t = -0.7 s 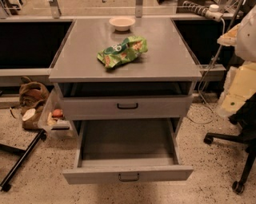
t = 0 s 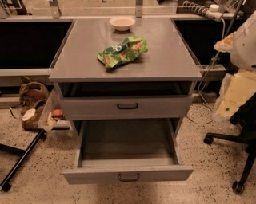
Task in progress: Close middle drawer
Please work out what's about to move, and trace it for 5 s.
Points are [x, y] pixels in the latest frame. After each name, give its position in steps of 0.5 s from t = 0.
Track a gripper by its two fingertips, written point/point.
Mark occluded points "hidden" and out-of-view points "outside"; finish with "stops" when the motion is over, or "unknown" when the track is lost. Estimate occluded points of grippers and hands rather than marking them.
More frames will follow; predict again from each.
robot gripper: [214, 47]/[218, 119] [205, 65]/[206, 131] [195, 83]/[195, 142] [186, 104]/[182, 158] [172, 125]/[164, 174] [168, 130]/[161, 178] [158, 147]/[153, 189] [159, 162]/[152, 202] [159, 164]/[152, 202] [159, 166]/[153, 202] [161, 168]/[155, 202]

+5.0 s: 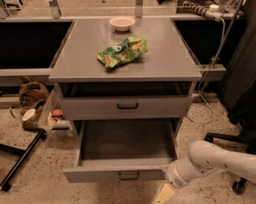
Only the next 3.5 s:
gray drawer with black handle: [128, 149] [128, 149] [128, 148] [128, 146] [127, 139] [127, 132] [127, 130] [127, 127]
robot gripper: [161, 168]/[155, 202] [161, 172]/[155, 202] [157, 173]/[152, 202] [151, 172]/[146, 202] [145, 162]/[141, 195] [142, 151]/[138, 186] [142, 149]/[138, 183] [145, 141]/[140, 170]

